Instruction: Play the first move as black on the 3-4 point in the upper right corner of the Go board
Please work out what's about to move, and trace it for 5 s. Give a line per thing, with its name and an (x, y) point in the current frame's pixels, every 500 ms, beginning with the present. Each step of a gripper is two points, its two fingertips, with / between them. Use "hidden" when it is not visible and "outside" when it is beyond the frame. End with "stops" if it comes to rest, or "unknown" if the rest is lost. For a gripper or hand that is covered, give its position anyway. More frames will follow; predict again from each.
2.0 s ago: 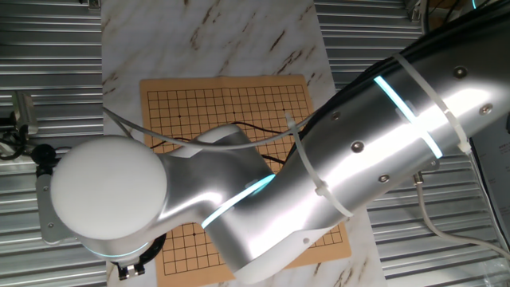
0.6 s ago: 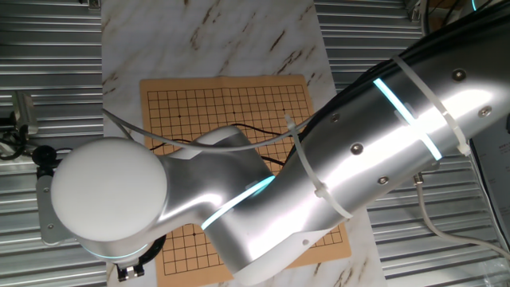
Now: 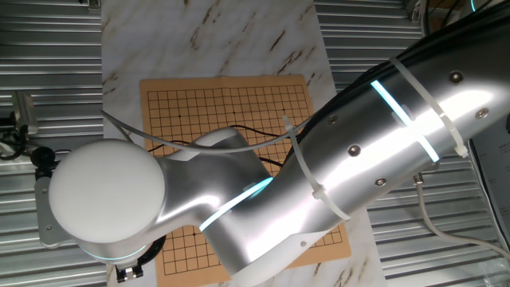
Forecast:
gripper: (127, 256)/(125, 246) (127, 256)/(125, 246) (127, 256)/(125, 247) (125, 252)/(125, 252) (126, 252)/(126, 252) (126, 252)/(126, 252) (123, 251)/(123, 251) (119, 255)/(117, 245) (120, 251)/(118, 241) (116, 249)/(114, 240) (116, 244)/(116, 244)

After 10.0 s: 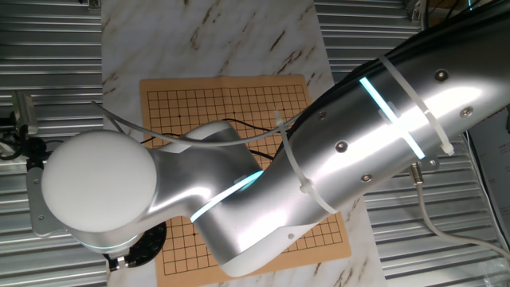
gripper: (118, 246)/(117, 236) (119, 246)/(117, 236) (118, 246)/(117, 236) (118, 242)/(117, 240) (117, 242)/(117, 240) (118, 241)/(118, 239) (122, 237)/(121, 235) (128, 230)/(128, 228) (126, 222)/(125, 220) (128, 217)/(127, 215) (127, 217)/(127, 215)

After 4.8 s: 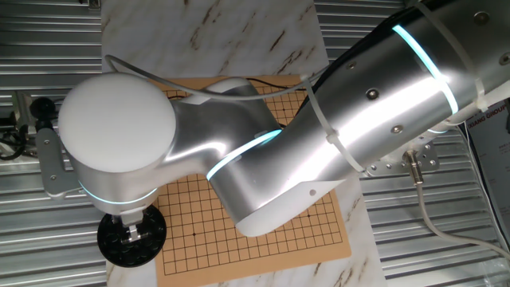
gripper: (127, 217)/(127, 215) (127, 217)/(127, 215) (127, 217)/(127, 216) (127, 217)/(126, 216) (128, 217)/(128, 215) (126, 218)/(126, 216) (128, 217)/(128, 215) (126, 217)/(126, 215) (128, 215)/(128, 213) (134, 206)/(134, 204) (138, 197)/(137, 196)

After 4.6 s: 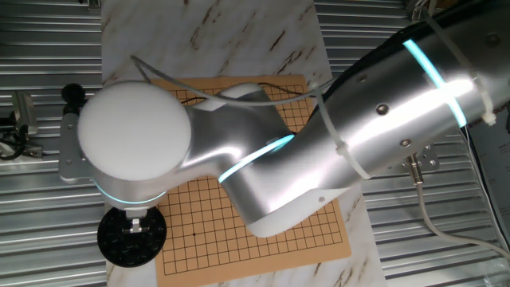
black Go stone: hidden hidden hidden (146, 184) (147, 171) (149, 161) (152, 150) (156, 146) (161, 146) stops
gripper: (134, 206)/(134, 204) (138, 197)/(137, 196) (140, 186)/(140, 185) (146, 173)/(145, 172) (147, 163)/(146, 162) (147, 154)/(147, 152) (150, 146)/(150, 144) (154, 143)/(153, 141) (159, 144)/(159, 142) stops

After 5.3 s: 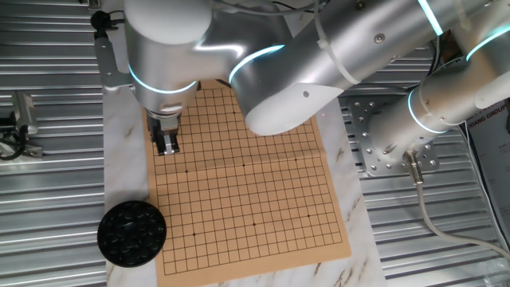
black Go stone: (161, 147) (162, 150) (164, 149) (166, 143) (169, 137) (170, 128) (169, 120) (171, 116) (173, 111) (176, 108) (178, 105)
gripper: (160, 143)/(160, 142) (160, 144)/(159, 142) (160, 143)/(160, 141) (161, 143)/(161, 141) (167, 130)/(167, 128) (166, 123)/(166, 121) (167, 117)/(167, 116) (168, 114)/(168, 113) (171, 111)/(171, 109) (173, 107)/(173, 106) (175, 105)/(175, 104)

